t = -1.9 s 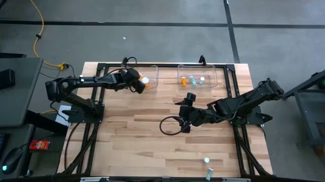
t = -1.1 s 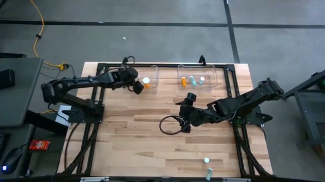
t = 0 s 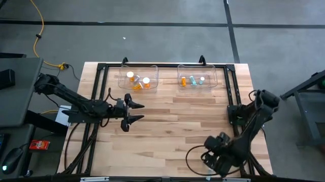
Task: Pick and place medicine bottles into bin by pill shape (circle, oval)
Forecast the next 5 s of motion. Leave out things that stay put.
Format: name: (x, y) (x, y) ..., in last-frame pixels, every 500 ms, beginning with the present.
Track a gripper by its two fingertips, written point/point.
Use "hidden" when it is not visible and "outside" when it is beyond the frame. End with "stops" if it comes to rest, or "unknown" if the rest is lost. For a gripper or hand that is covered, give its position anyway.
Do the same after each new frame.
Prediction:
pale purple bottle with white cap: hidden hidden (207, 160) hidden hidden hidden (169, 121) (163, 120) (157, 118) stops
robot's left gripper: (145, 107)/(144, 116) (145, 107)/(144, 116) (145, 107)/(144, 116) (145, 107)/(144, 116) (145, 107)/(144, 116) (145, 107)/(144, 116) (145, 108)/(145, 117) (146, 110)/(146, 118) (153, 113)/(152, 122) (157, 115)/(157, 123) (157, 117)/(157, 119)
robot's right gripper: (205, 152)/(211, 143) (204, 162)/(211, 153) (204, 163)/(210, 155) (204, 162)/(209, 156) (205, 161)/(208, 157) (195, 150)/(196, 147) (167, 120)/(169, 117) (159, 119)/(159, 115) stops

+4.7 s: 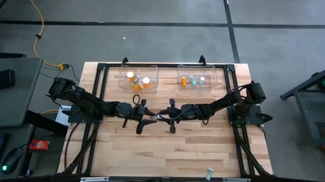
pale purple bottle with white cap: (156, 117) (156, 116) (156, 116) hidden hidden hidden hidden (136, 82) stops
robot's left gripper: (157, 116)/(157, 122) (157, 116)/(157, 119) (156, 114)/(156, 118) (140, 87)/(142, 89) (135, 80)/(137, 82) (135, 81)/(138, 83) (143, 79)/(147, 84) (143, 105)/(143, 112) stops
robot's right gripper: (157, 118)/(157, 115) (157, 118)/(157, 114) (156, 115)/(157, 108) (156, 116)/(158, 107) (157, 116)/(158, 107) (157, 116)/(158, 107) (157, 116)/(158, 108) (157, 122)/(158, 113) (174, 137)/(177, 128) (215, 173)/(219, 165) (210, 172)/(218, 170)

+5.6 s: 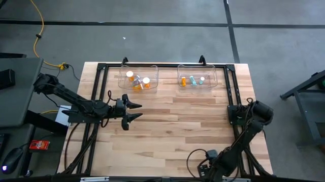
robot's right gripper: (207, 173)/(216, 172) (208, 172)/(217, 170) (209, 170)/(215, 169) (207, 169)/(212, 168) (209, 163)/(214, 162) (211, 179)/(216, 178) (209, 177)/(217, 175) (206, 175)/(215, 173) (210, 172)/(215, 171) (207, 170)/(211, 168) (185, 137)/(187, 134)

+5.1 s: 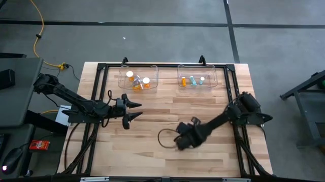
teal bottle with white cap: hidden (171, 114) (168, 108) (180, 93) (192, 79) hidden hidden (189, 83) stops
robot's left gripper: (142, 105)/(143, 112) (142, 105)/(143, 112) (148, 106)/(149, 114) (150, 108)/(151, 115) (150, 108)/(151, 115) (150, 108)/(151, 115) (150, 107)/(150, 114) (142, 98)/(143, 105) (135, 96)/(135, 97) (132, 99)/(132, 99) (131, 99)/(131, 99)
robot's right gripper: (184, 132)/(185, 130) (170, 117)/(171, 114) (166, 111)/(167, 107) (167, 104)/(168, 101) (188, 77)/(191, 76) (191, 78)/(195, 77) (186, 80)/(191, 77) (179, 102)/(180, 95) (179, 105)/(180, 98) stops

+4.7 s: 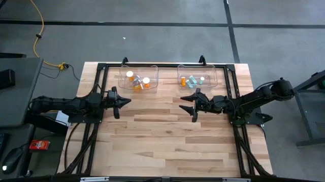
robot's right gripper: (179, 106)/(180, 99) (184, 107)/(184, 101) (199, 105)/(199, 105) (204, 107)/(204, 107) stops

